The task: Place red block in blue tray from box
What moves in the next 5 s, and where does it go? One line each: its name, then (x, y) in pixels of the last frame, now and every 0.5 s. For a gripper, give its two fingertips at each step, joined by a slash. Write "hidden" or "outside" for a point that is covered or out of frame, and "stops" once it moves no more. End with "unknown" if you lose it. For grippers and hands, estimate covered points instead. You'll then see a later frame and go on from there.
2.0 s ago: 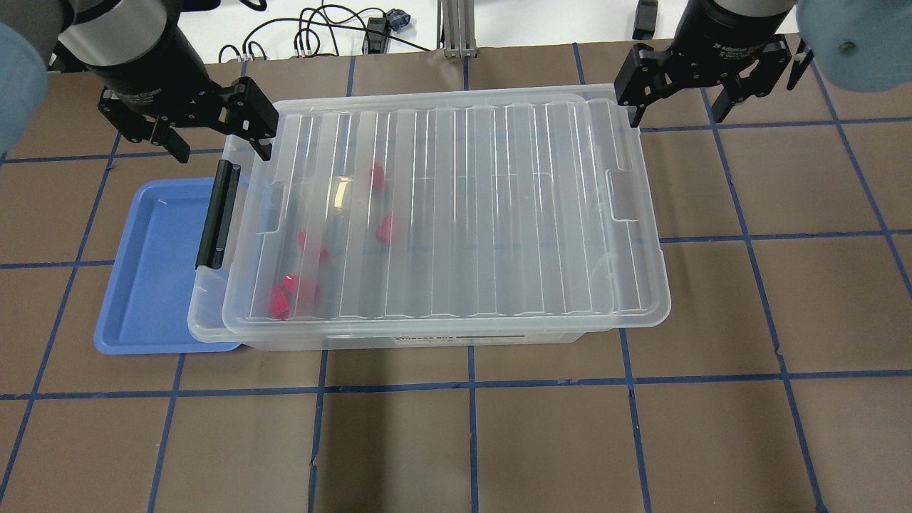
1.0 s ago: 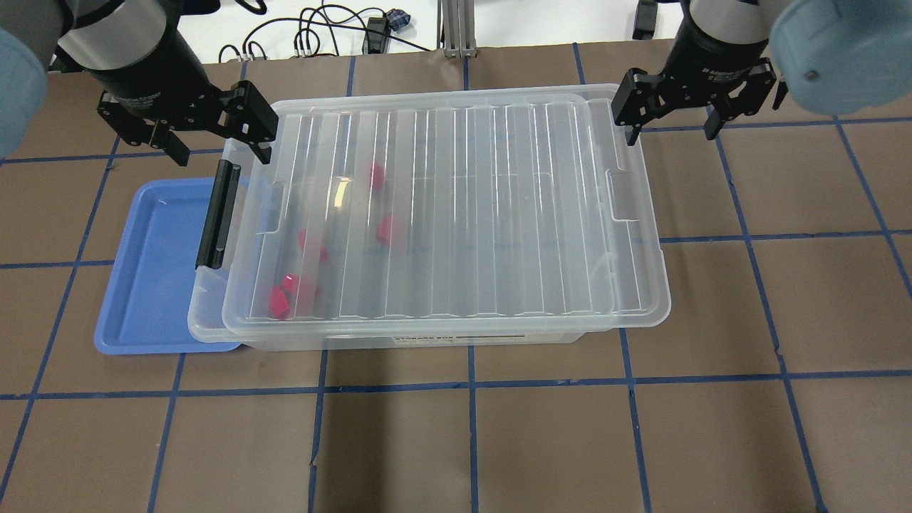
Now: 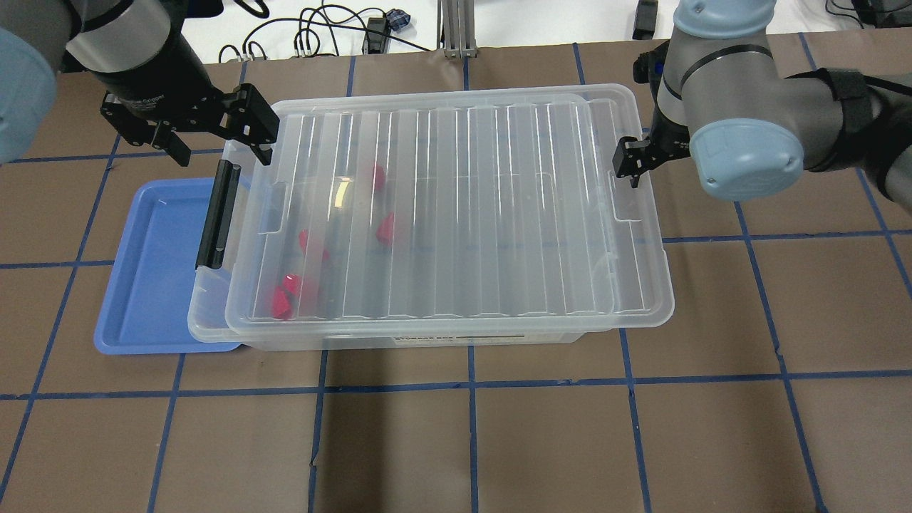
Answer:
clear plastic lid: (452, 208) (490, 206) (549, 204) (567, 204) stops
robot's left gripper: (194, 159)/(269, 158) (194, 159)/(268, 157) (197, 162)/(271, 160) (215, 173)/(287, 167) (254, 198)/(316, 191) (271, 221)/(328, 212) (280, 231)/(332, 215) (287, 234)/(337, 219) (289, 247)/(338, 232) (293, 257)/(340, 241) (302, 258)/(337, 247)
robot's right gripper: (638, 180)/(700, 170) (678, 175)/(743, 162) (733, 169)/(802, 155) (752, 165)/(823, 152) (693, 117)/(764, 112) (643, 115)/(720, 117) (640, 116)/(717, 118) (639, 117)/(716, 119) (638, 119)/(715, 121) stops

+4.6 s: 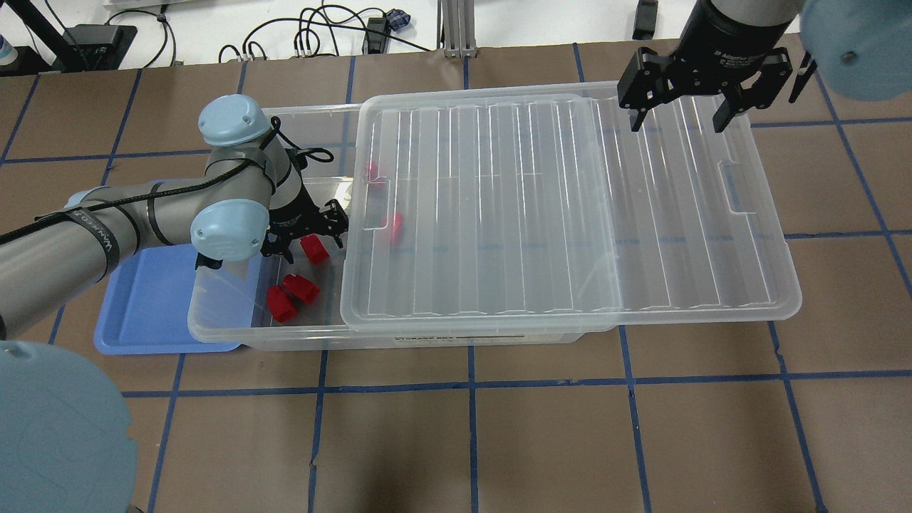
clear plastic lid: (567, 204) (567, 204) (567, 204) (567, 204) (567, 204) (567, 204) (567, 204) (567, 204) (563, 204) (527, 204) (478, 206)
red block: (314, 247) (312, 243) (286, 226) (241, 198) (196, 171) (176, 209) (163, 242) (173, 247) stops
robot's left gripper: (294, 258)/(340, 242) (306, 256)/(333, 247) (306, 236)/(324, 231) (281, 192)/(302, 187) (203, 178)/(225, 176) (156, 215)/(174, 215) (162, 250)/(179, 250) (159, 235)/(192, 236) (144, 190)/(196, 189) (195, 152)/(267, 151) (211, 159)/(284, 159)
robot's right gripper: (637, 124)/(713, 126) (637, 124)/(713, 126) (637, 123)/(713, 125) (638, 124)/(714, 125) (661, 121)/(737, 120) (755, 127)/(835, 117) (808, 166)/(885, 154) (809, 193)/(880, 185) (780, 198)/(847, 196) (732, 193)/(797, 194) (675, 193)/(739, 197)

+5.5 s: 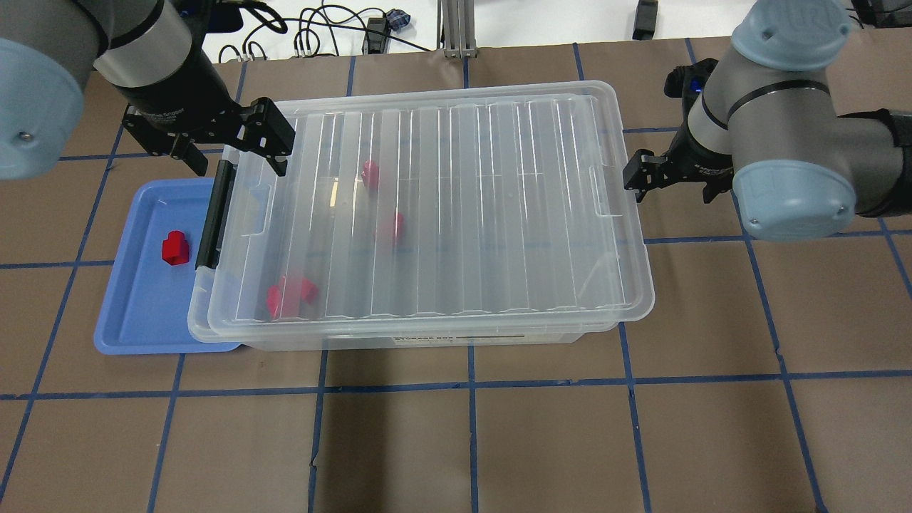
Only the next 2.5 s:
robot's right gripper: (641, 194)/(704, 196) (654, 175)/(720, 176) (651, 146)/(727, 146) (629, 143)/(706, 142) (633, 127)/(710, 125) (633, 126)/(710, 123)

